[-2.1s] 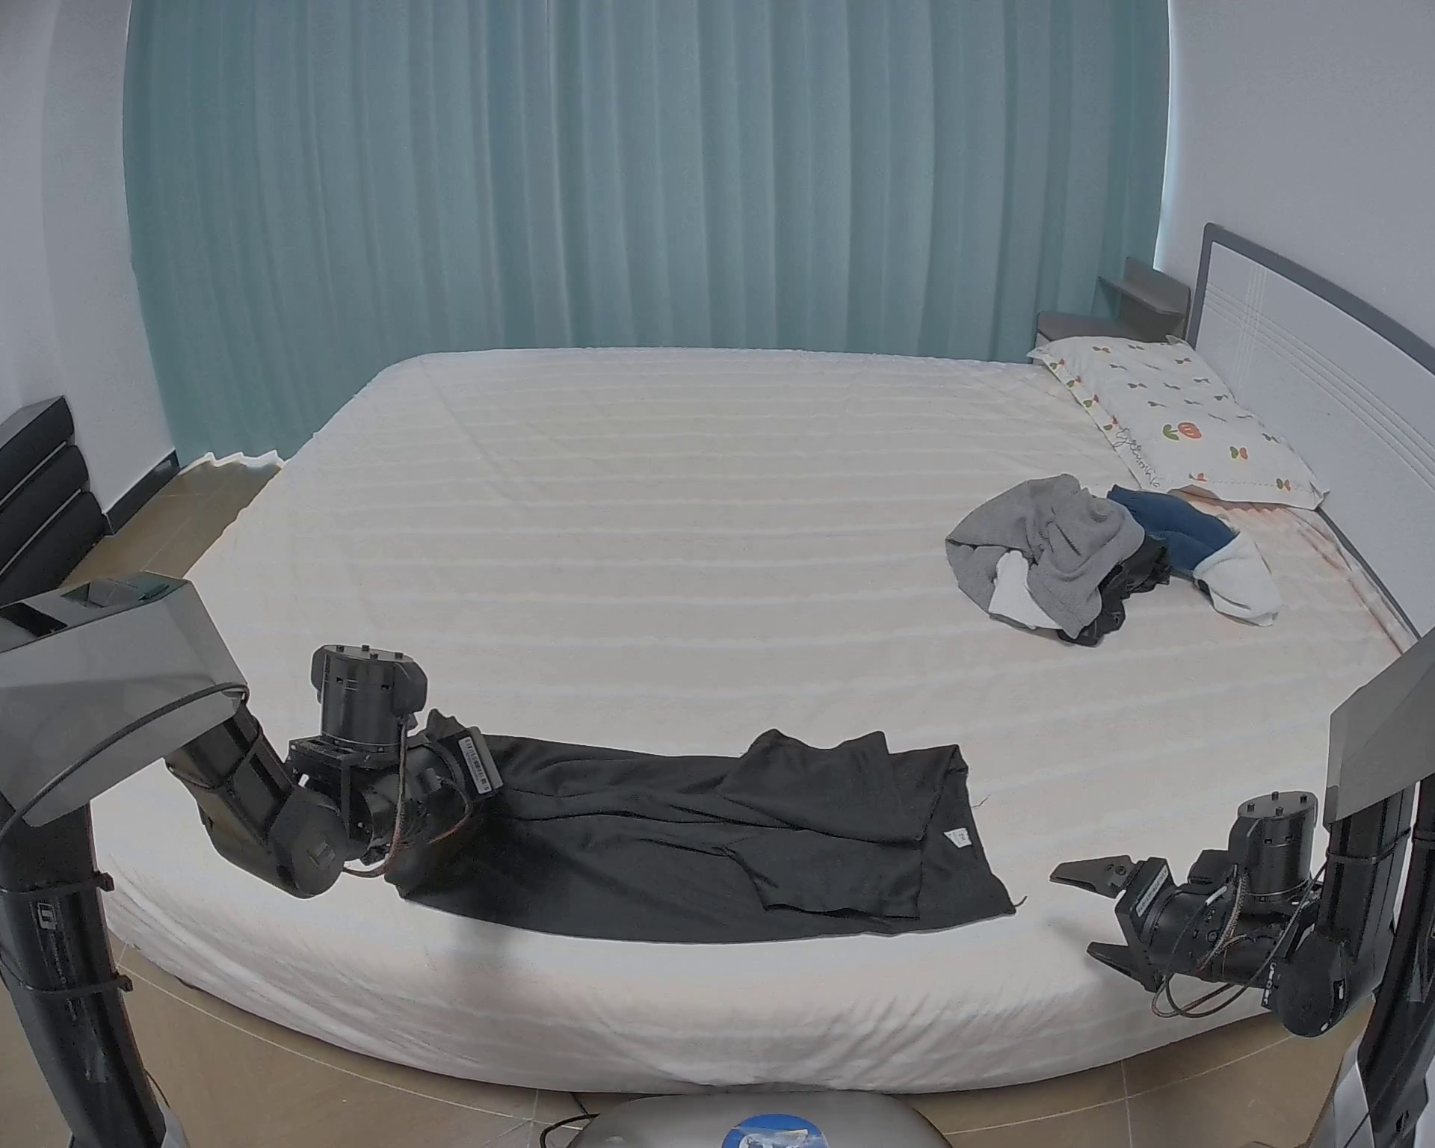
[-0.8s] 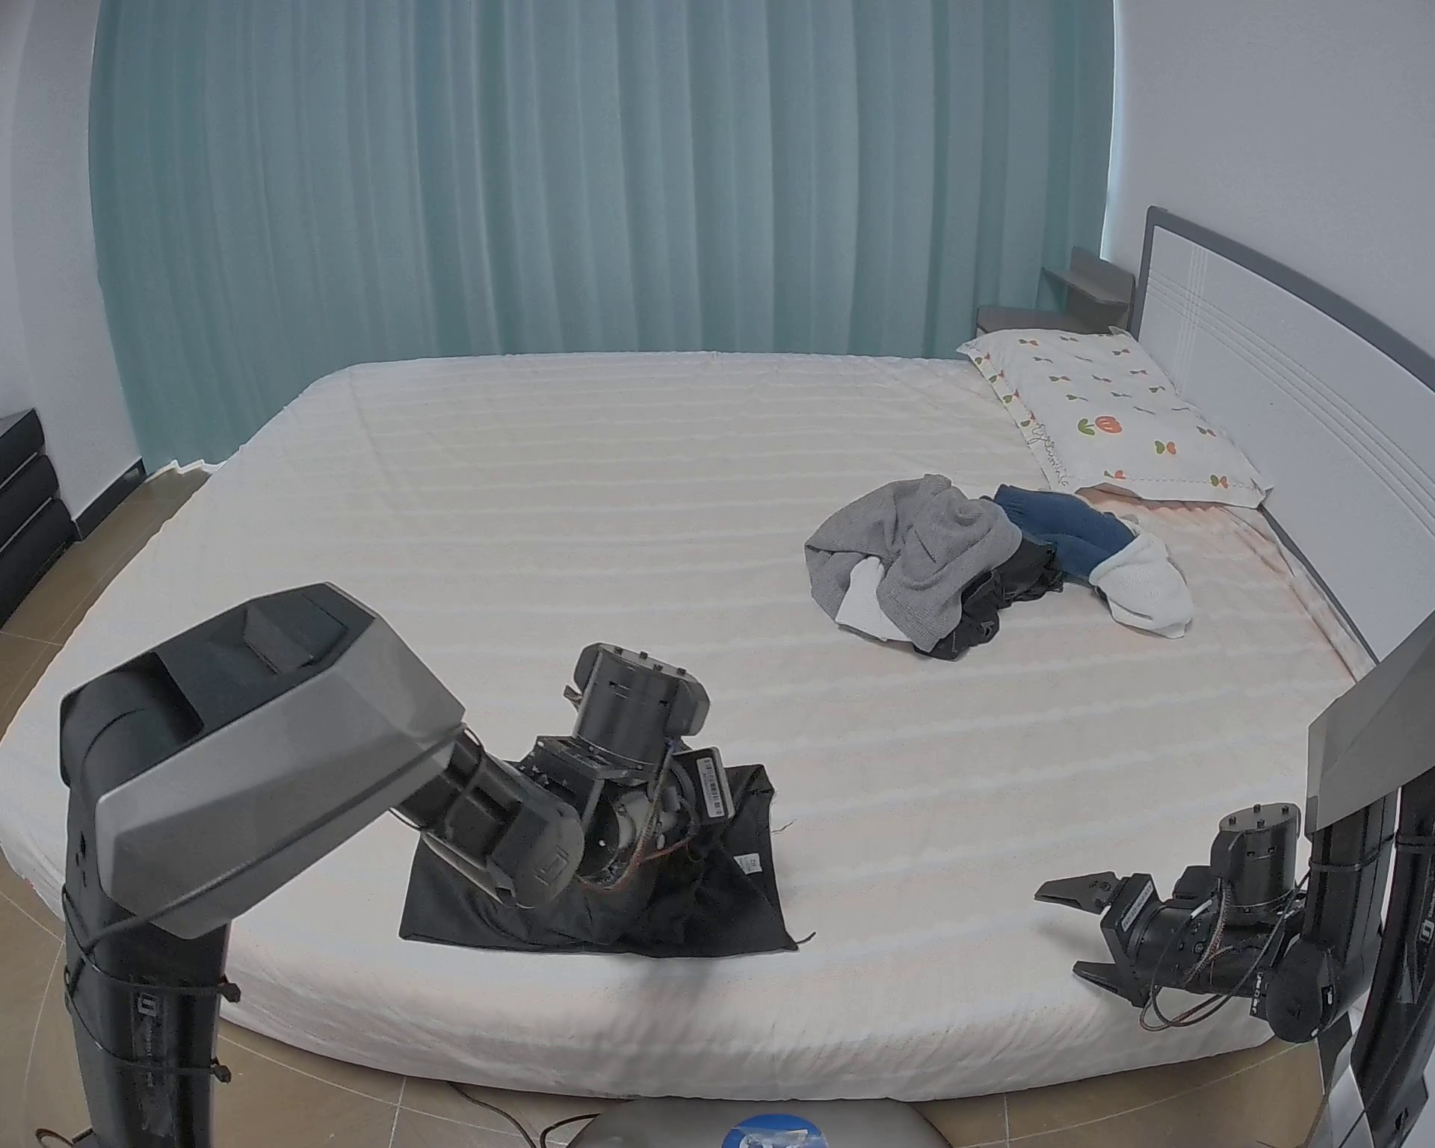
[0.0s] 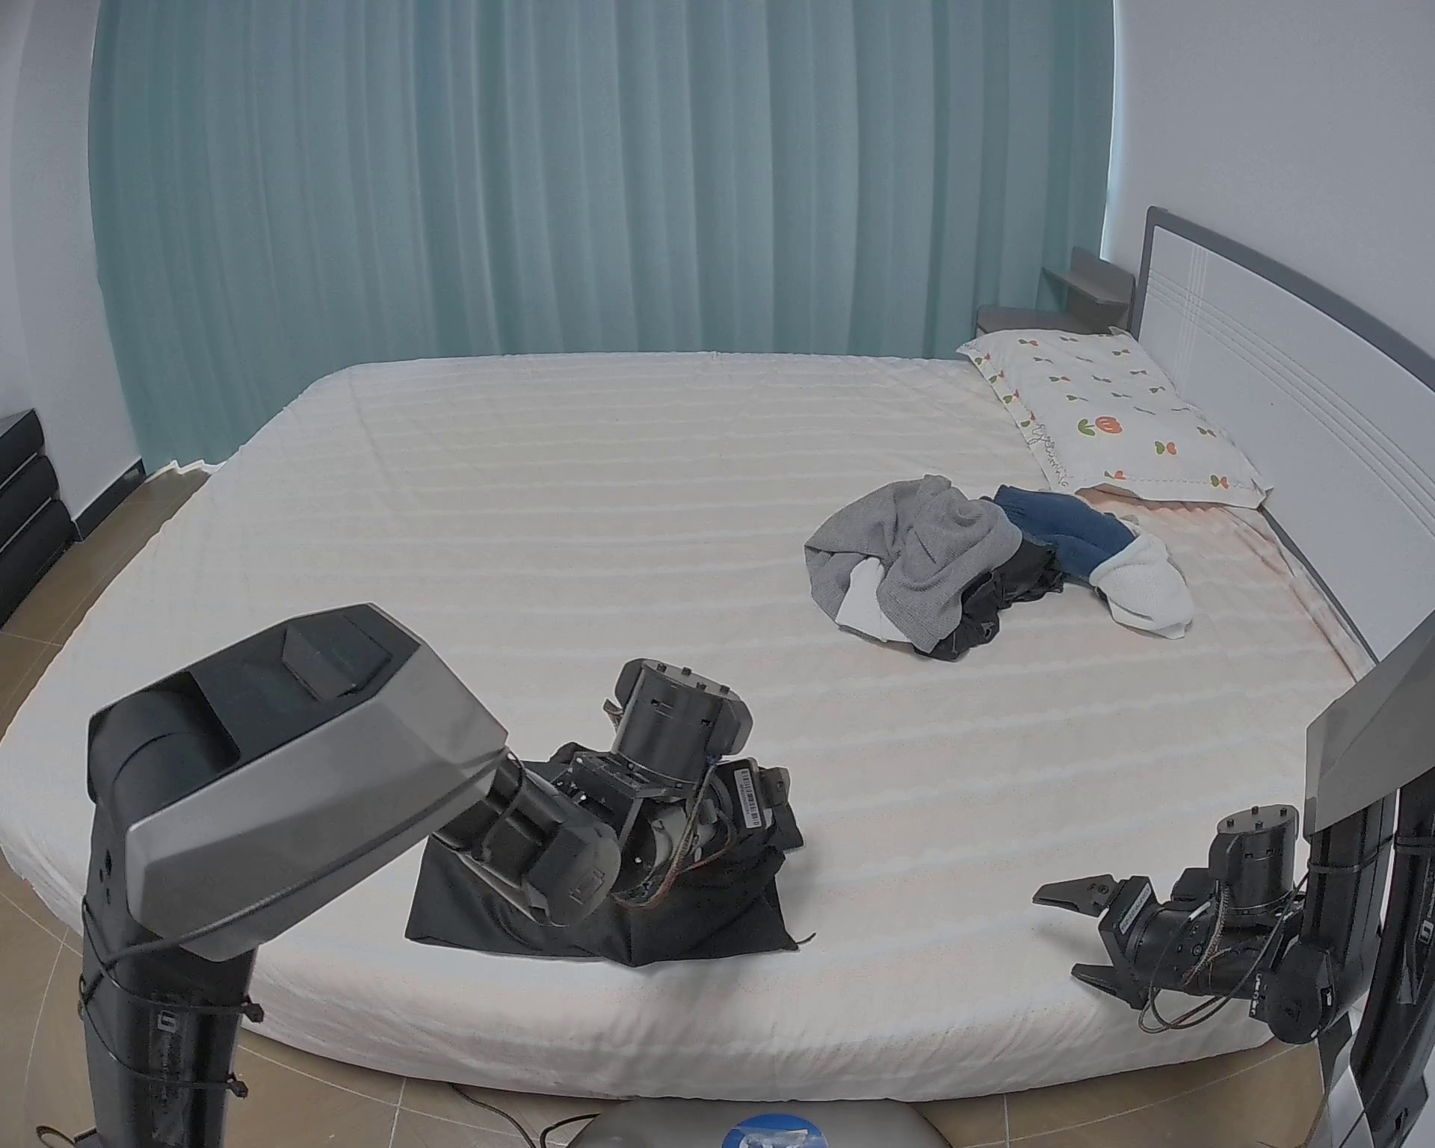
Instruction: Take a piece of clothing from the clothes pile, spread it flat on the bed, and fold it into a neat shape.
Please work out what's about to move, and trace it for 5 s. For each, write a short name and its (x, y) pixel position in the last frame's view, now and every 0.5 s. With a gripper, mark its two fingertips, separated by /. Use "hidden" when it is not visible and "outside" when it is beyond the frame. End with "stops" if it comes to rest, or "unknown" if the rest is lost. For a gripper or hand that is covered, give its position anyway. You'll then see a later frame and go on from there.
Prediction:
black garment: (603, 863) (603, 863) (656, 860) (732, 858) (839, 857) (867, 861) (873, 867) (879, 872) (881, 873) (883, 874) (886, 889)
robot's left gripper: (659, 799)/(768, 776) (564, 807)/(660, 758) (485, 823)/(548, 749) (476, 844)/(534, 769) (478, 856)/(537, 782) stops
robot's right gripper: (1042, 886)/(1077, 959) (1042, 886)/(1077, 958) (1027, 860)/(1072, 923) (957, 854)/(1033, 895) (917, 822)/(1012, 840) (911, 824)/(1012, 827) (984, 856)/(991, 856) (1048, 873)/(1054, 873) (1064, 894)/(1107, 891) (1087, 808)/(1163, 825) (1016, 759)/(1083, 794)

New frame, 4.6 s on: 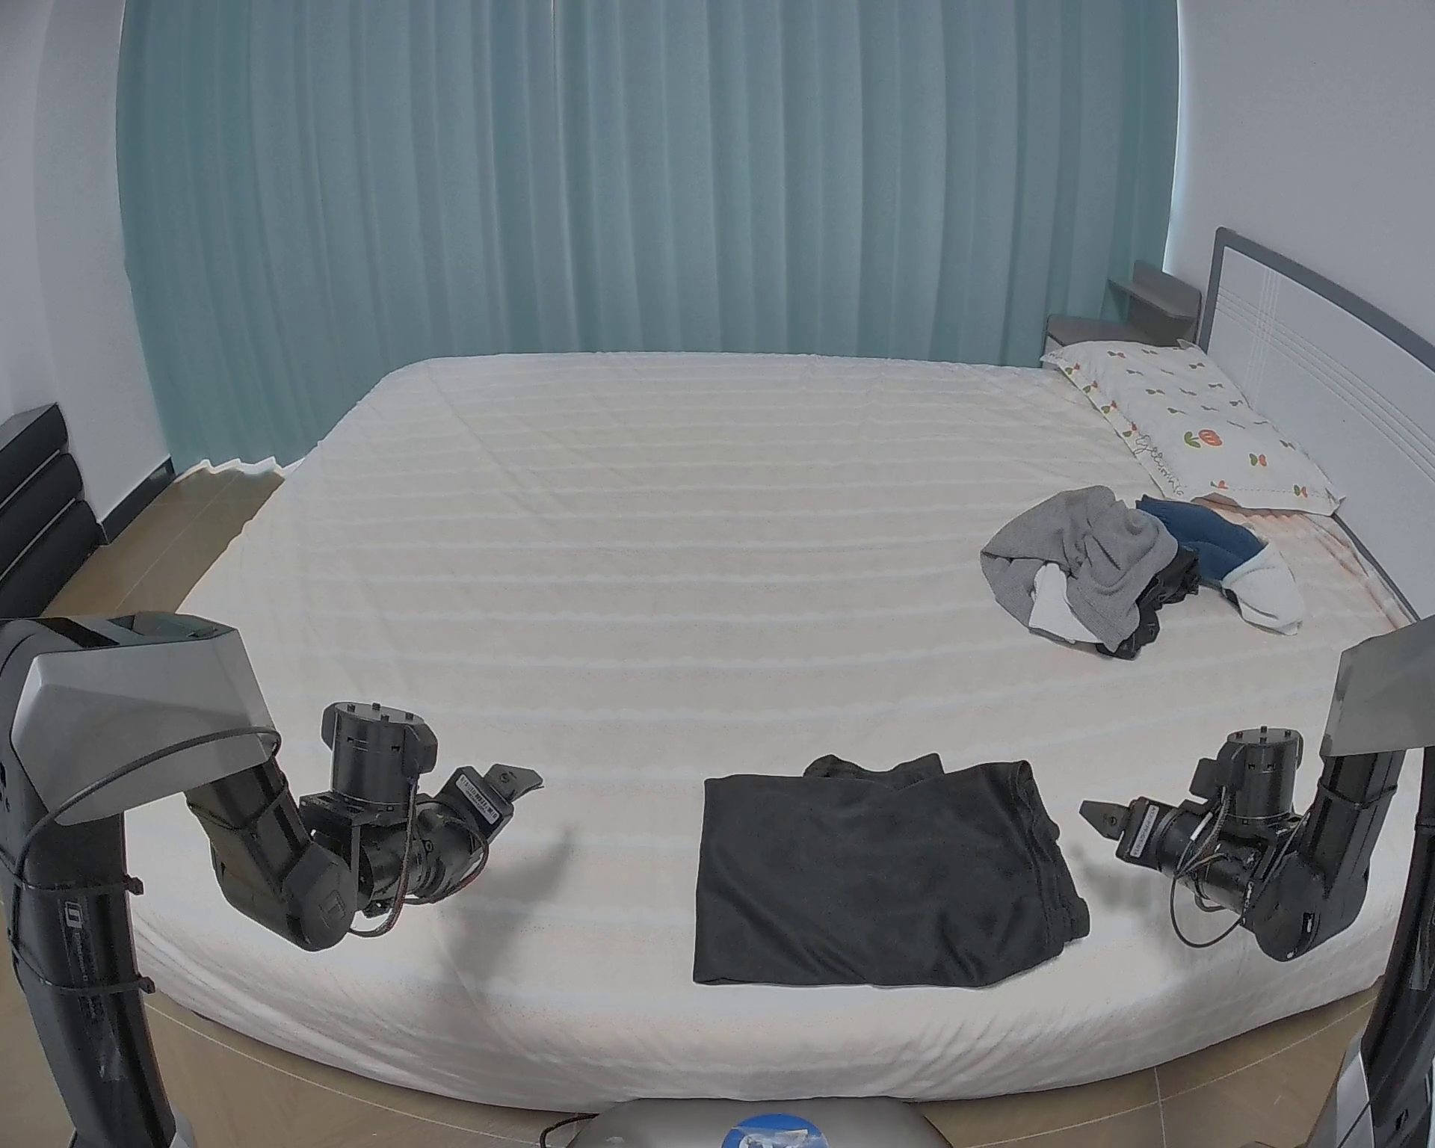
black garment: (883, 874) (886, 893) (889, 912) (895, 910) (895, 915) (895, 915) (888, 879) stops
robot's right gripper: (1087, 789)/(1158, 815) (999, 761)/(1063, 802) (998, 766)/(1030, 796) (1052, 758)/(1055, 761) (1044, 753)/(1066, 778) (1042, 797)/(1093, 850) (1036, 862)/(1095, 895) (1057, 905)/(1069, 911) (1084, 920)/(1088, 921) (1069, 901)/(1119, 921) (1060, 775)/(1110, 816)

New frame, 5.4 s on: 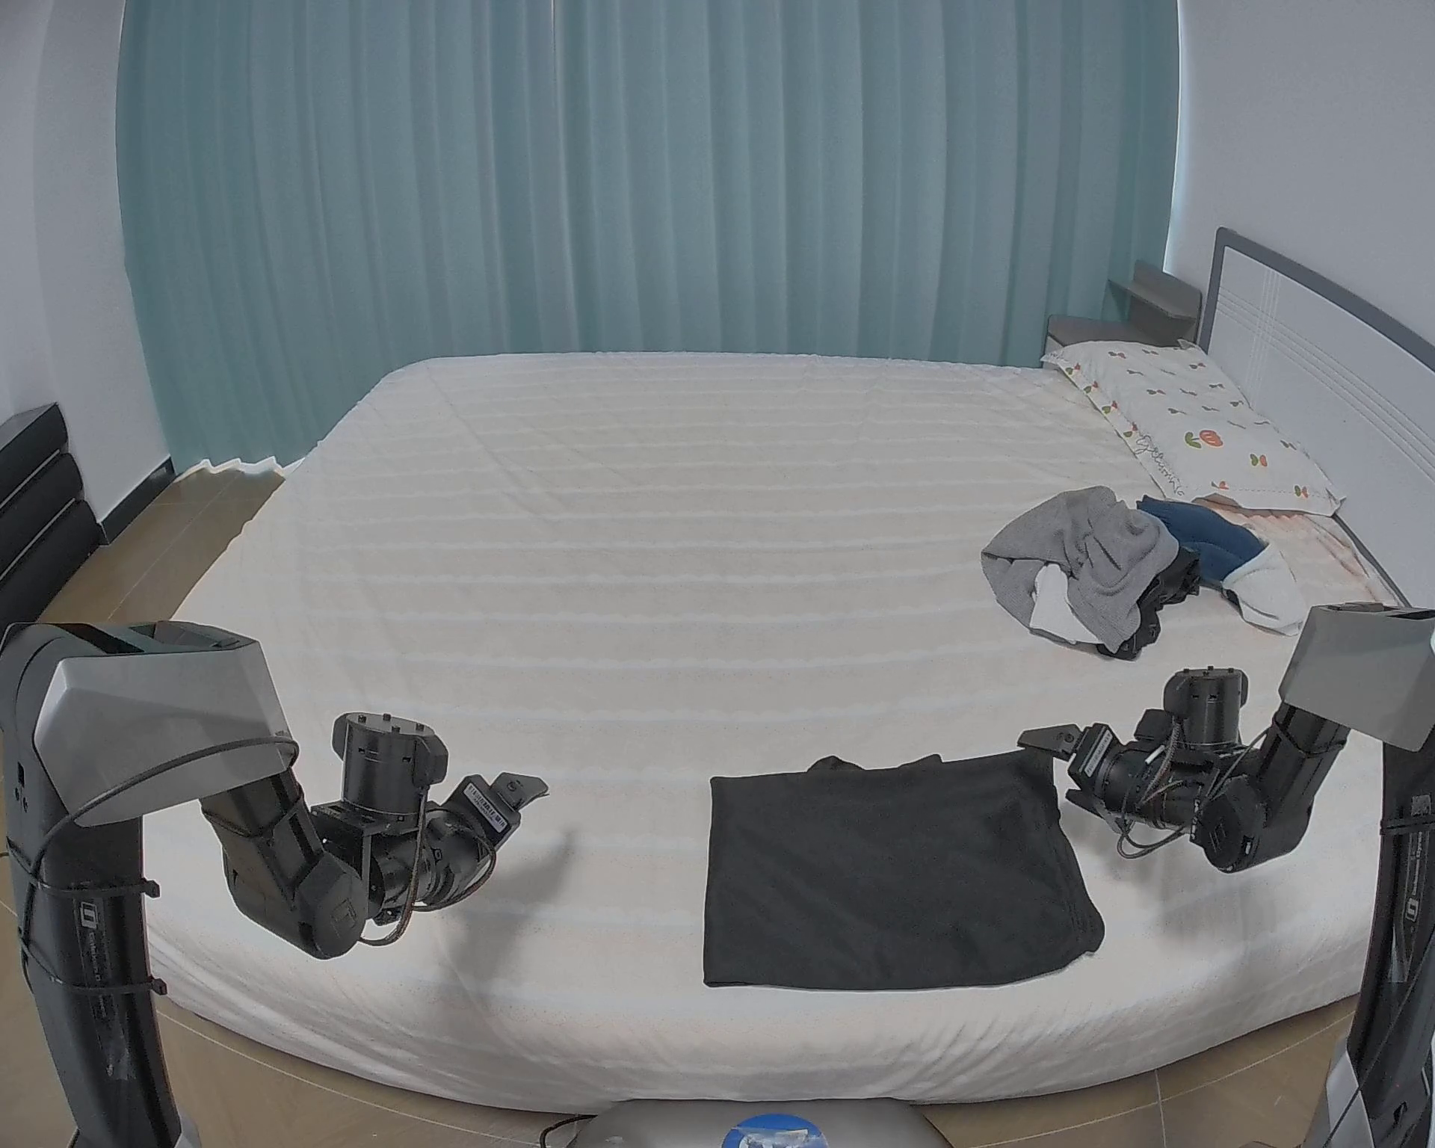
black garment: (895, 874) (895, 874) (896, 874) (897, 874) (897, 874) (897, 874) (897, 874) (897, 874) (897, 874) (883, 877) (850, 885)
robot's left gripper: (481, 856)/(542, 787) (480, 857)/(542, 787) (480, 857)/(542, 787) (480, 857)/(542, 788) (480, 857)/(542, 787) (480, 856)/(542, 787) (480, 856)/(542, 787) (480, 857)/(542, 787) (481, 858)/(542, 789) (501, 870)/(566, 802) (523, 880)/(592, 814)
robot's right gripper: (1021, 726)/(1066, 781) (1033, 738)/(1041, 748) (1045, 736)/(1048, 739) (1042, 740)/(1048, 749) (1042, 750)/(1089, 804) (1055, 881)/(1111, 906) (1084, 929)/(1087, 930) (1087, 931)/(1096, 933) (1079, 868)/(1122, 914) (1098, 805)/(1118, 876) (1090, 815)/(1112, 885)

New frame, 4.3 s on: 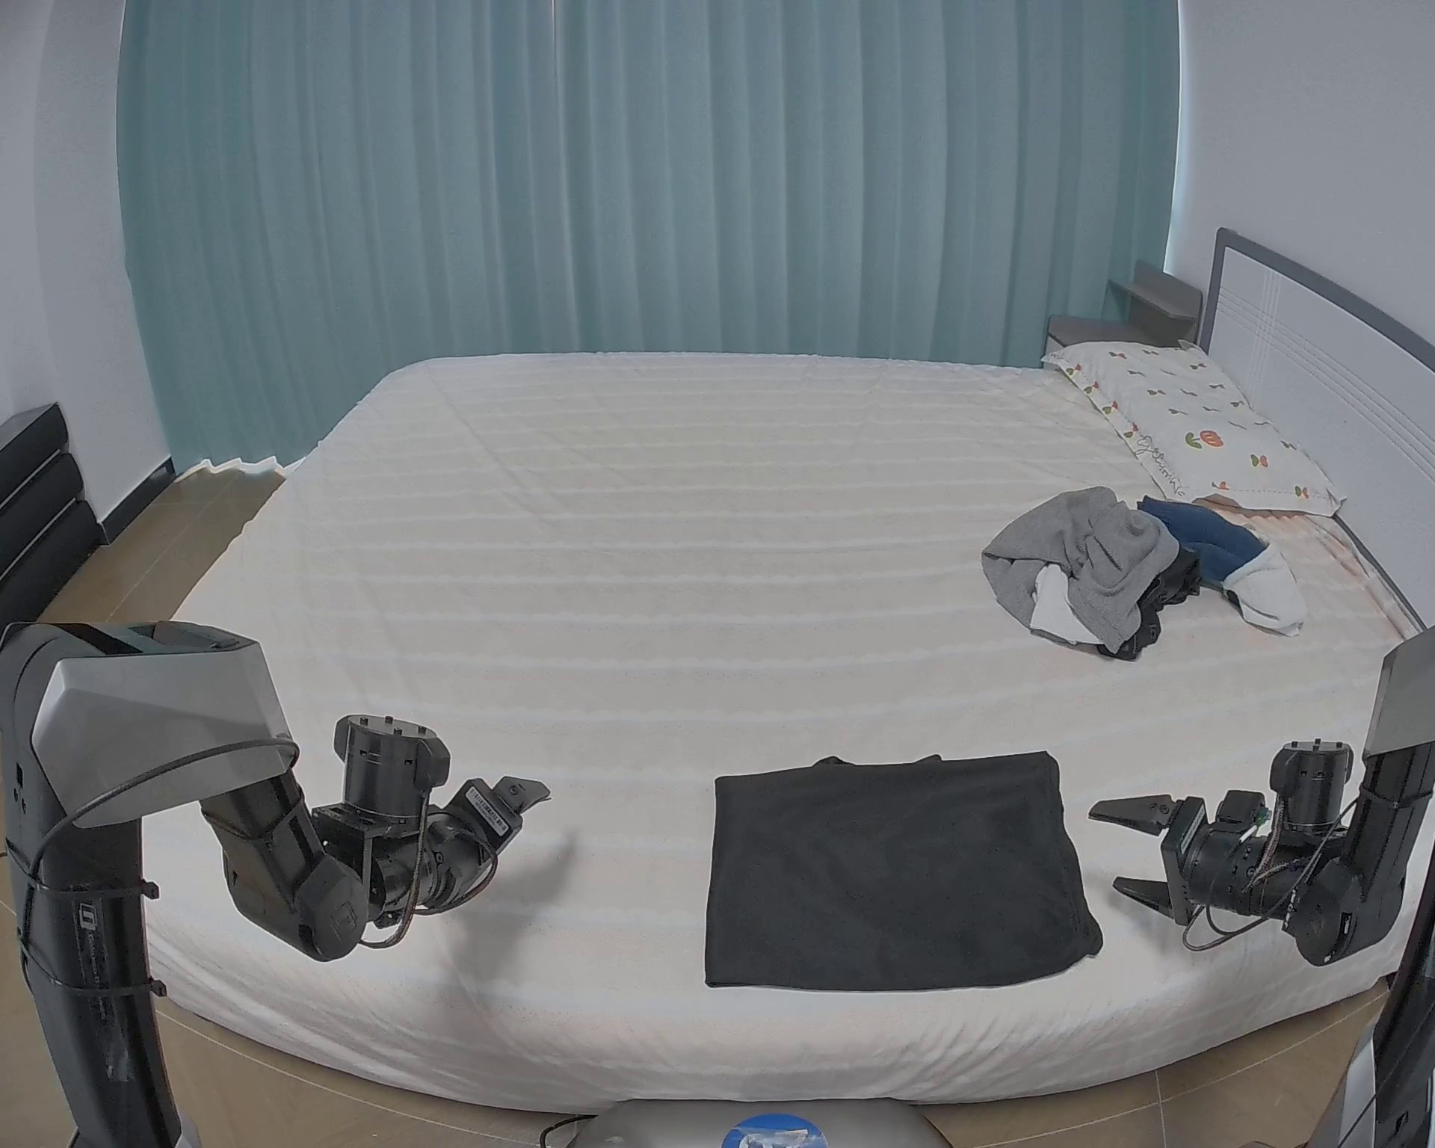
black garment: (897, 874) (863, 882) (830, 889) (803, 895) (803, 895) (803, 895) (803, 893) (801, 892) (792, 891) (777, 890) (762, 888)
robot's left gripper: (484, 862)/(547, 792) (514, 876)/(582, 809) (539, 873)/(617, 819) (572, 881)/(658, 841) (595, 881)/(682, 842) (601, 879)/(689, 840) (628, 868)/(662, 854) (633, 857)/(639, 855) (629, 859)/(635, 856) (605, 853)/(611, 850) (574, 849)/(579, 845)
robot's right gripper: (1099, 799)/(1120, 870) (1093, 811)/(1114, 882) (1087, 823)/(1111, 890) (1082, 834)/(1107, 897) stops

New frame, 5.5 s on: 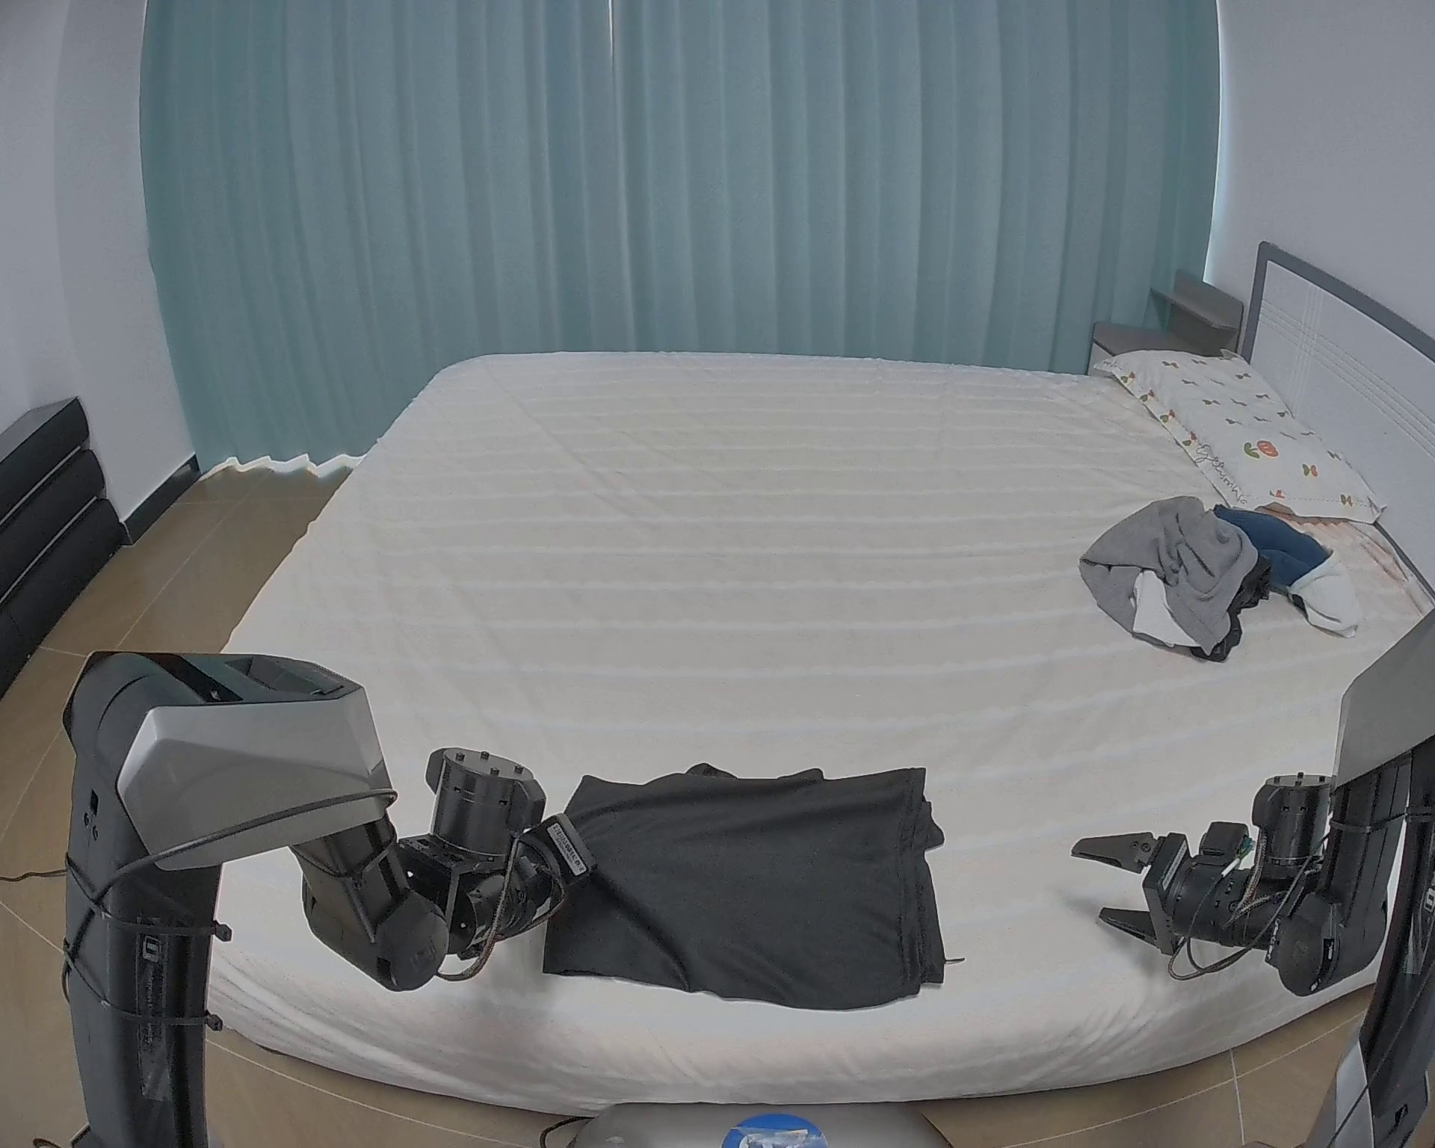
robot's left gripper: (561, 849)/(567, 846) (564, 855)/(569, 852) (573, 868)/(579, 864) (538, 896)/(624, 850) (506, 870)/(587, 817) (471, 814)/(556, 767) (386, 741)/(478, 694) (252, 688)/(351, 644) (59, 702)/(155, 673) outside/(71, 837) outside/(16, 880)
robot's right gripper: (1079, 840)/(1105, 903) (1079, 840)/(1105, 903) (1079, 841)/(1105, 904) (1079, 842)/(1105, 904) (1079, 839)/(1106, 901) (1098, 797)/(1125, 857) (1200, 764)/(1231, 807) (1279, 845)/(1316, 852) (1324, 982)/(1368, 902) (1336, 1048)/(1399, 939) (1394, 928)/outside

